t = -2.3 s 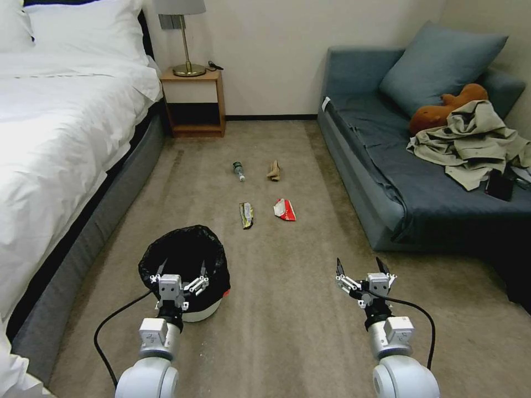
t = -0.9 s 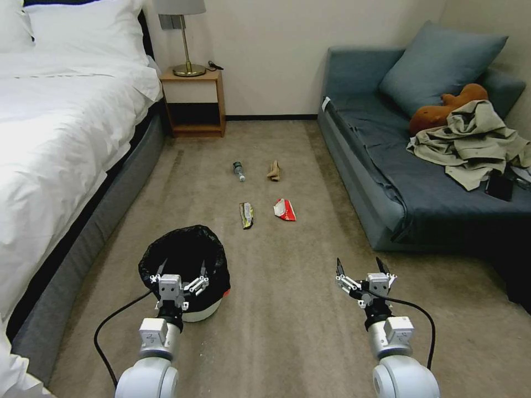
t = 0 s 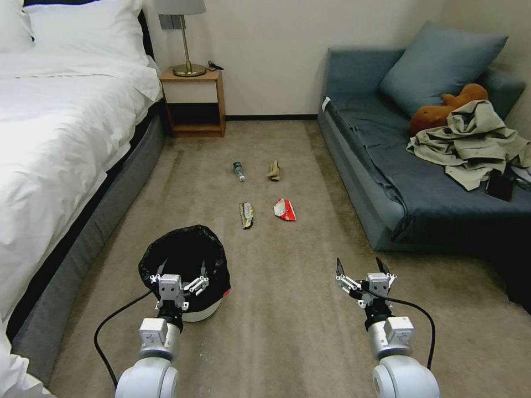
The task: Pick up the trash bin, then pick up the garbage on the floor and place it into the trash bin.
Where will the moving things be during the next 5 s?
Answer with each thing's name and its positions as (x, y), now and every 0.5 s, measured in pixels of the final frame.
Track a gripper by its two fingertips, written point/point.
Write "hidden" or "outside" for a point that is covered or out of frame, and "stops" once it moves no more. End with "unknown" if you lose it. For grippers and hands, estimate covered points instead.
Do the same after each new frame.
trash bin with black liner: (185, 272) (185, 272) (185, 272) (185, 272) (185, 272) (185, 272) (185, 272) (185, 272) (186, 271) (187, 269) (170, 260)
robot's left gripper: (167, 263)/(205, 264) (155, 249)/(193, 247) (136, 211)/(174, 206) (112, 212)/(152, 206) (98, 218)/(138, 212) (93, 233)/(129, 225) (106, 247)/(140, 241) (131, 258)/(161, 253) (146, 263)/(161, 260) (150, 263)/(152, 262) (133, 245)/(134, 245)
robot's right gripper: (377, 260)/(339, 262) (383, 260)/(345, 258) (384, 261)/(347, 256) (399, 252)/(361, 249) (435, 229)/(393, 228) (424, 235)/(383, 234) (415, 240)/(376, 239) (417, 243)/(378, 242) (409, 245)/(371, 244) (400, 249)/(362, 248) (390, 250)/(354, 249)

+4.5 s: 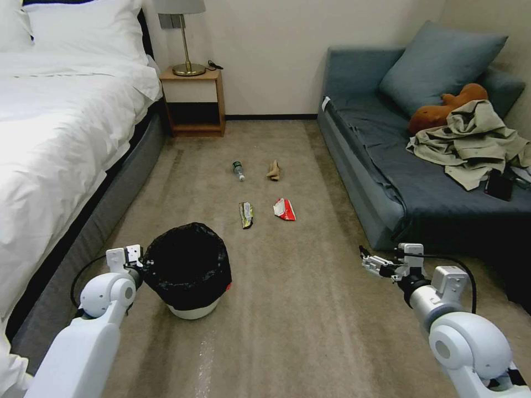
trash bin with black liner: (187, 269) (170, 260) (175, 249) (180, 253) (182, 255) (184, 257) (186, 259) (183, 261) (179, 263) (174, 264) (171, 265)
red and white wrapper: (285, 210) (285, 210) (285, 210) (285, 210) (285, 217) (286, 223) (287, 231) (288, 241) (290, 254) (292, 267) (292, 282)
long yellow snack wrapper: (246, 215) (246, 215) (246, 215) (246, 215) (246, 222) (246, 229) (246, 236) (245, 248) (244, 261) (243, 275) (242, 290)
robot's left gripper: (150, 263)/(152, 262) (133, 245)/(134, 245) (135, 233)/(137, 233) (140, 237)/(142, 237) (142, 239)/(144, 239) (144, 243)/(146, 243) (145, 243)/(147, 243) (143, 245)/(145, 245) (139, 248)/(140, 248) (130, 250)/(132, 250) (129, 250)/(131, 250)
robot's right gripper: (400, 249)/(362, 248) (390, 250)/(354, 249) (389, 254)/(354, 251) (385, 257)/(351, 253) (385, 258)/(351, 255) (386, 259)/(351, 257) (383, 261)/(349, 259) (378, 264)/(344, 262) (375, 266)/(342, 265) (372, 268)/(339, 267) (369, 270)/(336, 270)

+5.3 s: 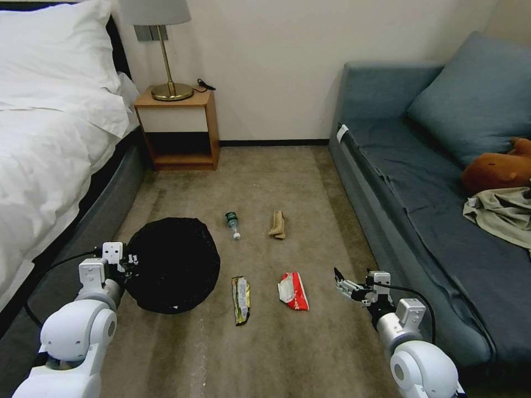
trash bin with black liner: (173, 265) (174, 265) (176, 264) (178, 265) (179, 266) (181, 268) (183, 272) (184, 275) (186, 277) (188, 278) (191, 277)
red and white wrapper: (293, 292) (295, 309) (297, 326) (298, 333) (298, 333) (298, 333) (298, 334) (298, 334) (301, 331) (309, 318) (324, 278)
long yellow snack wrapper: (241, 300) (240, 318) (239, 337) (238, 344) stops
robot's left gripper: (131, 250)/(133, 250) (132, 249)/(134, 249) (136, 247)/(138, 247) (137, 247)/(138, 247) (138, 246)/(139, 246) (141, 251)/(143, 251) (142, 255)/(144, 255) (144, 258)/(146, 258) (144, 261)/(146, 261) (145, 262)/(147, 262) (149, 261)/(151, 261)
robot's right gripper: (369, 271)/(337, 271) (367, 273)/(334, 273) (364, 276)/(332, 275) (357, 271)/(325, 273) (341, 279)/(313, 288) (319, 286)/(295, 297) (319, 318)/(297, 334) (312, 322)/(291, 338) (309, 326)/(293, 338) (311, 327)/(304, 331) (333, 295)/(333, 295)

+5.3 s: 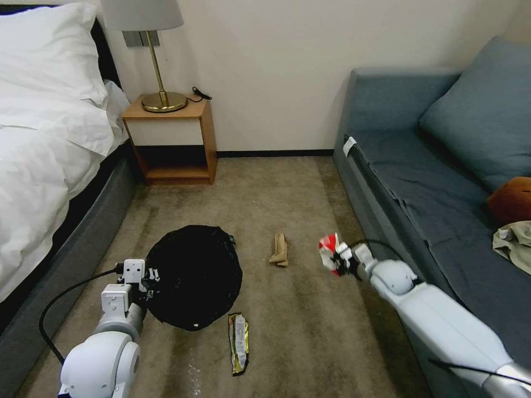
trash bin with black liner: (193, 277) (195, 278) (196, 277) (197, 275) (197, 272) (197, 272) (195, 269) (191, 266) (182, 261) (173, 256) (170, 254)
red and white wrapper: (333, 254) (292, 226) (258, 222) (228, 232) (199, 243) (204, 251) (200, 264) (194, 272) (183, 273) (171, 274) (168, 274)
robot's left gripper: (151, 260)/(153, 260) (151, 262)/(153, 262) (158, 261)/(160, 261) (158, 260)/(159, 259) (157, 257)/(159, 257) (157, 257)/(159, 257) (153, 257)/(155, 257) (153, 251)/(155, 251) (138, 243)/(140, 243) (128, 244)/(129, 244) (123, 245)/(124, 245)
robot's right gripper: (334, 259)/(334, 259) (311, 231)/(311, 231) (240, 223)/(240, 223) (211, 239)/(211, 239) (209, 246)/(205, 254) (218, 238)/(204, 263) (235, 201)/(215, 227) (235, 211)/(214, 237) (267, 249)/(243, 267) (269, 277)/(246, 295) (246, 309)/(223, 330)

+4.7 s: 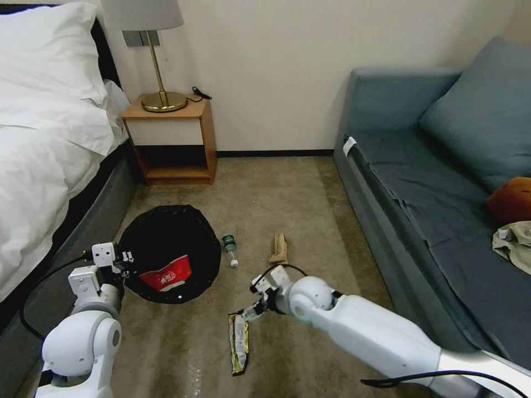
trash bin with black liner: (169, 254) (171, 254) (172, 254) (174, 253) (175, 253) (176, 253) (177, 256) (179, 260) (182, 262) (186, 263) (191, 265)
red and white wrapper: (167, 274) (168, 274) (169, 274) (172, 273) (173, 273) (174, 273) (175, 276) (176, 280) (179, 281) (181, 282) (185, 283)
long yellow snack wrapper: (238, 344) (238, 344) (238, 344) (239, 344) (241, 343) (245, 337) (260, 321) (282, 300) (283, 267) (279, 233) (241, 225)
robot's left gripper: (125, 245)/(127, 245) (121, 246)/(123, 246) (125, 246)/(127, 245) (128, 246)/(130, 245) (129, 245)/(131, 244) (131, 244)/(133, 244) (131, 248)/(133, 248) (134, 251)/(135, 251) (138, 253)/(140, 253) (143, 255)/(144, 254) (148, 254)/(150, 254)
robot's right gripper: (264, 292)/(242, 310) (244, 313)/(221, 334) (249, 320)/(228, 342) (254, 324)/(233, 346) (256, 327)/(236, 348) (253, 332)/(242, 343) (256, 326)/(256, 326) (284, 305)/(284, 305) (305, 271)/(305, 271) (297, 229)/(297, 229) (243, 228)/(242, 228)

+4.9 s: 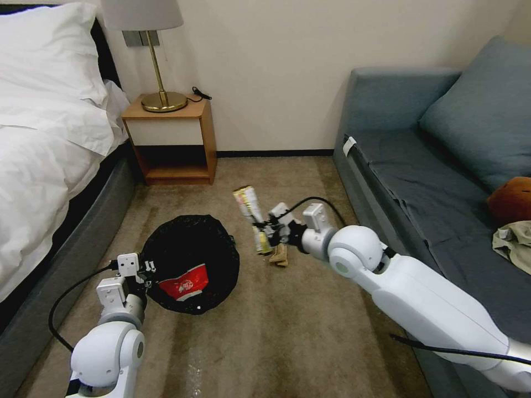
trash bin with black liner: (190, 265) (192, 265) (191, 264) (188, 263) (183, 262) (179, 263) (176, 263) (170, 264) (164, 265) stops
red and white wrapper: (184, 283) (187, 284) (187, 283) (184, 283) (180, 282) (177, 281) (174, 282) (169, 283) (164, 283) stops
long yellow snack wrapper: (253, 221) (208, 238) (196, 244) (194, 249) (176, 269) (167, 277) (164, 277) (159, 278) (153, 279) stops
robot's left gripper: (147, 254)/(149, 254) (150, 254)/(151, 254) (148, 254)/(150, 254) (147, 255)/(148, 254) (142, 254)/(143, 254) (137, 255)/(138, 255) (134, 257)/(136, 257) (129, 257)/(130, 257) (119, 261)/(121, 261) stops
robot's right gripper: (253, 225)/(253, 225) (205, 242)/(205, 242) (202, 249)/(202, 249) (211, 248)/(199, 257) (214, 235)/(188, 255) (263, 204)/(235, 218) (322, 222)/(294, 231) (326, 236)/(298, 244) (310, 242)/(283, 249) (312, 244)/(285, 250) (312, 247)/(285, 253)

